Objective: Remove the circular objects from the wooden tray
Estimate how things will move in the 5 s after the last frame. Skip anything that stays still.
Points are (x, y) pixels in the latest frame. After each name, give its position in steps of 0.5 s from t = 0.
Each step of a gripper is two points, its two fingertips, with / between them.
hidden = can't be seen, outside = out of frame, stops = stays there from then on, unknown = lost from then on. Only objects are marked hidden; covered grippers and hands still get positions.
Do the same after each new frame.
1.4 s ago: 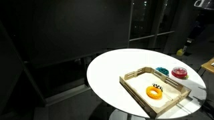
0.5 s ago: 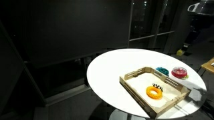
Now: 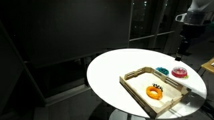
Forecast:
gripper: (181, 55)/(178, 61) (176, 59)/(173, 66) (175, 60)/(173, 67) (166, 68)/(164, 77) (164, 78)/(161, 87) (164, 82)/(160, 90) (161, 82)/(157, 91) (158, 84)/(154, 92) (157, 84)/(153, 90) (156, 84)/(153, 89) (154, 86)/(154, 87)

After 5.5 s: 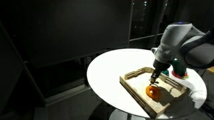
black and white striped ring: (154, 82) (158, 70) (163, 59) (165, 63) (166, 67) (167, 72) (168, 77) (168, 79) stops
gripper: (153, 82)/(152, 83) (155, 67)/(154, 68) (161, 59)/(160, 60) (165, 61)/(164, 61) (165, 67)/(164, 68) (167, 68)/(163, 71) (165, 65)/(158, 70) (162, 65)/(156, 70) (163, 71)/(158, 77) (160, 77)/(156, 85) (160, 81)/(156, 89)

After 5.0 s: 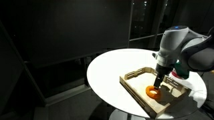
orange ring: (153, 92) (154, 92) (155, 85) (155, 78) (158, 74) (162, 72) (167, 71) (168, 72) stops
gripper: (160, 81)/(156, 89) (159, 85)/(156, 91) (157, 87)/(156, 89) (156, 78)/(155, 79) (160, 67)/(160, 67) (168, 63)/(167, 64) (171, 68)/(170, 68) (173, 70)/(170, 72) (175, 66)/(167, 70) (174, 62)/(167, 67) (180, 60)/(174, 63)

